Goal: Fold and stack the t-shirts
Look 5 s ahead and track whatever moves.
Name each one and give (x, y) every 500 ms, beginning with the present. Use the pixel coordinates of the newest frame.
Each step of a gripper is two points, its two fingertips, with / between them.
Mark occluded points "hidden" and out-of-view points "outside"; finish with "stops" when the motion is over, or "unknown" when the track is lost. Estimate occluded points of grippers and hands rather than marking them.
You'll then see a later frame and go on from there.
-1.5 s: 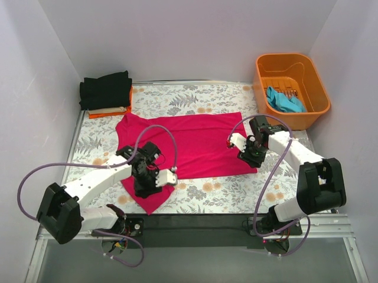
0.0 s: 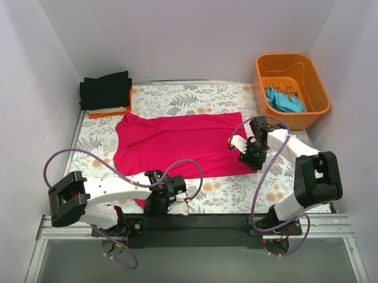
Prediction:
magenta t-shirt: (177, 150) (177, 150) (177, 150) (177, 150) (179, 146) (180, 141) (179, 138) (179, 136) stops
robot's left gripper: (152, 210)/(154, 215) (148, 210)/(151, 215) (150, 211)/(150, 211) (151, 210)/(151, 210) (160, 175)/(160, 175) (138, 145)/(138, 145) (133, 125)/(133, 125) (140, 116)/(140, 116) (141, 110)/(141, 110) (139, 112)/(141, 112) (133, 119)/(140, 118)
robot's right gripper: (253, 169)/(255, 161) (253, 169)/(255, 161) (251, 169)/(252, 161) (252, 172)/(253, 167) (250, 155)/(250, 155) (249, 142)/(249, 142) (246, 132)/(246, 132) (244, 124)/(244, 124) (244, 125)/(244, 125) (242, 128)/(247, 117) (243, 132)/(248, 127)

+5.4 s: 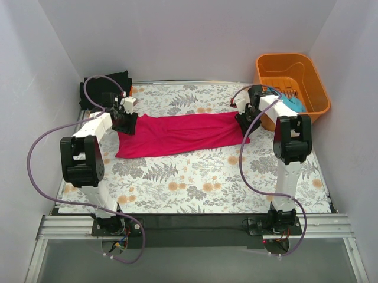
magenta t-shirt: (179, 134) (179, 134) (179, 134) (180, 133) (181, 131) (182, 131) (183, 131) (183, 131) (186, 138) (188, 144) (189, 146)
robot's left gripper: (129, 131)/(136, 128) (135, 131)/(141, 128) (143, 120)/(150, 117) (144, 116)/(144, 116) (135, 116)/(144, 112) (128, 135)/(138, 131) (131, 137)/(137, 134) (135, 136)/(135, 136) (123, 127)/(127, 125) (126, 127)/(132, 124) (147, 134)/(150, 132)
robot's right gripper: (244, 137)/(247, 135) (246, 139)/(246, 139) (247, 139)/(247, 139) (248, 139)/(248, 139) (248, 138)/(248, 138) (250, 139)/(250, 139) (251, 140)/(251, 140) (251, 140)/(251, 140) (250, 143)/(250, 143) (246, 183)/(247, 179) (240, 149)/(240, 149)

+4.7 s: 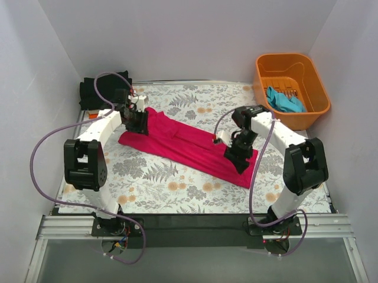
robot's left gripper: (144, 131)/(148, 129) (147, 131)/(149, 129) (161, 105)/(165, 102) (165, 105)/(168, 102) (167, 113)/(169, 111) (178, 104)/(184, 101) (168, 87)/(177, 84) (161, 167)/(166, 173) (174, 189)/(176, 195) (172, 193)/(174, 199) (173, 196)/(173, 196)
robot's right gripper: (239, 173)/(241, 165) (242, 154)/(242, 154) (225, 183)/(225, 183) (228, 164)/(228, 164) (222, 176)/(222, 176) (207, 181)/(207, 180) (212, 161)/(213, 154) (217, 198)/(214, 187) (210, 197)/(208, 190) (207, 197)/(205, 190) (206, 194)/(206, 194)

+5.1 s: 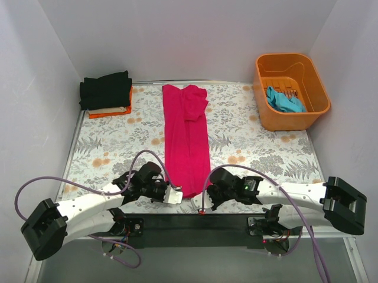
magenta t-shirt: (187, 141) (186, 134) (186, 127) (186, 122) (186, 122) (186, 122) (185, 123) (183, 129) (181, 148) (180, 153) (179, 148)
robot's left gripper: (173, 197)/(173, 197) (172, 196)/(172, 196) (170, 143)/(170, 143) (168, 120)/(172, 124) (162, 126)/(167, 131) (168, 154)/(173, 161) (169, 151)/(172, 156) (169, 160)/(169, 160) (166, 172)/(166, 172) (162, 144)/(162, 144) (156, 133)/(156, 133)
robot's right gripper: (206, 195)/(206, 195) (208, 190)/(208, 190) (206, 145)/(206, 145) (203, 125)/(203, 115) (209, 123)/(210, 113) (207, 155)/(206, 142) (205, 156)/(203, 145) (206, 153)/(206, 153) (207, 164)/(207, 164) (202, 133)/(202, 133) (192, 121)/(192, 121)

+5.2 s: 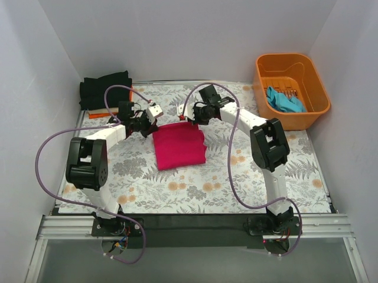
magenta t-shirt: (179, 146) (179, 142) (179, 138) (179, 137) (179, 137) (182, 138) (188, 141) (188, 140) (188, 139) (186, 137) (184, 135)
robot's left gripper: (158, 129)/(158, 129) (158, 121)/(158, 121) (158, 113)/(164, 112) (132, 104)/(137, 96) (123, 124)/(124, 114) (127, 130)/(128, 120) (126, 133)/(127, 122) (126, 135)/(127, 123) (146, 141)/(149, 130) (164, 142)/(166, 130) (172, 137)/(172, 126)
robot's right gripper: (194, 121)/(194, 121) (193, 114)/(193, 114) (194, 113)/(196, 101) (186, 97)/(191, 88) (155, 131)/(160, 121) (166, 133)/(171, 125) (169, 129)/(176, 121) (161, 132)/(169, 126) (167, 130)/(167, 130) (167, 119)/(167, 119) (165, 119)/(165, 119)

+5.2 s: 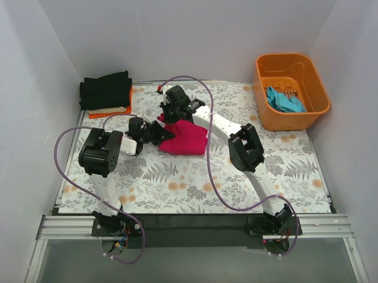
magenta t-shirt: (184, 135) (164, 117) (144, 100) (133, 86) (125, 84) (115, 84) (110, 84) (109, 84) stops
robot's left gripper: (173, 130)/(173, 129) (159, 120)/(160, 120) (136, 92)/(136, 92) (127, 72)/(127, 72) (107, 65)/(108, 65) (98, 80)/(99, 79) (93, 89)/(98, 85) (71, 74)/(81, 65) (78, 68)/(78, 67) (89, 94)/(89, 93) (76, 94)/(83, 84)
robot's right gripper: (166, 119)/(166, 119) (177, 102)/(194, 96) (195, 97)/(213, 91) (196, 103)/(213, 96) (195, 103)/(212, 96) (194, 105)/(211, 98) (195, 106)/(211, 99) (210, 95)/(227, 84) (223, 102)/(241, 91) (218, 111)/(235, 101) (221, 110)/(237, 99)

